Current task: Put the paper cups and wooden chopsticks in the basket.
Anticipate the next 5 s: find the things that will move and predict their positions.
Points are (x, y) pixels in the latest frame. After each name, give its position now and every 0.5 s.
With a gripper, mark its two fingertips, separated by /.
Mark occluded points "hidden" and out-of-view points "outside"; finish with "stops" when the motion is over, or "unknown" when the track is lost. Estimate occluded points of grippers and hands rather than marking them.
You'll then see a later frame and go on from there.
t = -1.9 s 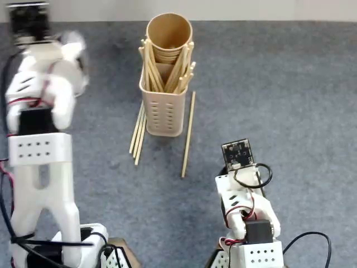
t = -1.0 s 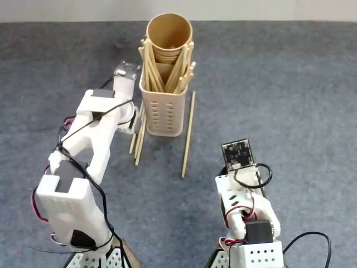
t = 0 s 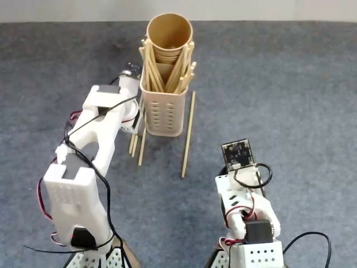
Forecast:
wooden chopstick: (139, 113) (128, 108) (118, 103) (115, 103) (109, 91) (100, 41) (148, 37) (158, 37) (171, 66) (176, 85) (176, 85)
wooden chopstick: (141, 116) (130, 112) (120, 107) (117, 107) (111, 94) (101, 44) (151, 40) (161, 40) (174, 69) (179, 88) (179, 88)
left gripper: (136, 115)/(143, 117) (126, 109)/(133, 112) (117, 102)/(122, 106) (115, 102)/(120, 106) (107, 90)/(114, 93) (96, 45)/(103, 46) (145, 41)/(153, 43) (155, 32)/(167, 34) (133, 18)/(151, 19) (99, 29)/(118, 26) (111, 61)/(130, 59)

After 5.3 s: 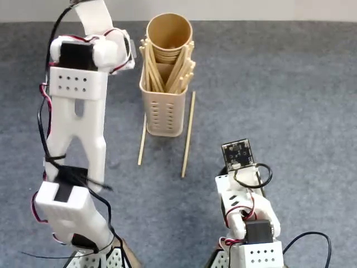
beige plastic basket: (165, 96) (165, 96) (164, 96) (157, 86) (120, 81) (84, 92) (76, 98) stops
stack of brown paper cups: (169, 40) (169, 40) (167, 41) (162, 28) (118, 22) (69, 35) (56, 42) stops
wooden chopstick: (176, 85) (176, 85) (175, 85) (170, 74) (133, 67) (92, 76) (81, 81) stops
wooden chopstick: (179, 88) (179, 88) (178, 89) (172, 77) (136, 70) (96, 80) (84, 85) stops
wooden chopstick: (146, 123) (146, 123) (146, 123) (143, 122) (141, 122) (141, 122) (141, 122) (141, 122) (141, 122) (141, 122) (142, 113)
left gripper: (108, 63)/(129, 59) (133, 74)/(152, 74) (139, 78)/(150, 79) (134, 69)/(142, 71) (97, 65)/(105, 65) (60, 78)/(67, 77) (36, 81)/(51, 76) (25, 88)/(46, 78) (80, 106)/(97, 103) (136, 118)/(148, 122) (137, 110)/(147, 113)

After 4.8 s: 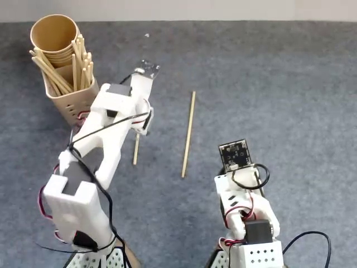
wooden chopstick: (141, 122) (144, 100) (148, 78) (137, 57) (68, 40) (73, 60) (78, 80) (79, 84) stops
wooden chopstick: (189, 135) (189, 135) (189, 135) (189, 135) (189, 135) (189, 135) (189, 135) (189, 135) (189, 135) (180, 117) (158, 73)
left gripper: (136, 118)/(147, 121) (139, 98)/(149, 101) (143, 77)/(151, 80) (132, 55)/(138, 57) (62, 27)/(68, 26) (50, 58)/(62, 56) (8, 93)/(30, 84) (26, 123)/(45, 116) (59, 152)/(72, 150) (80, 169)/(89, 170) (82, 169)/(90, 170)
right gripper: (224, 167)/(230, 166) (224, 167)/(230, 166) (224, 167)/(230, 166) (224, 167)/(230, 166) (224, 167)/(230, 166) (224, 167)/(230, 166) (223, 167)/(229, 165) (210, 157)/(218, 154) (193, 143)/(203, 140) (175, 116)/(186, 113) (155, 68)/(165, 65)

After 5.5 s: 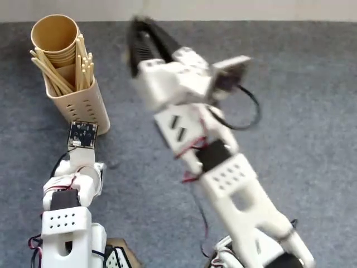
wooden chopstick: (136, 29) (75, 47) (66, 84) (63, 83) stops
left gripper: (84, 169)/(92, 170) (84, 169)/(92, 170) (84, 169)/(92, 170) (82, 161)/(91, 161) (89, 154)/(97, 154) (93, 164)/(100, 164) (93, 178)/(100, 179) (94, 193)/(100, 194) stops
right gripper: (134, 20)/(143, 18) (71, 21)/(85, 18) (65, 35)/(93, 23) (118, 49)/(132, 45) (186, 98)/(191, 96) (220, 138)/(225, 137) (241, 165)/(246, 166) (261, 193)/(267, 195) stops

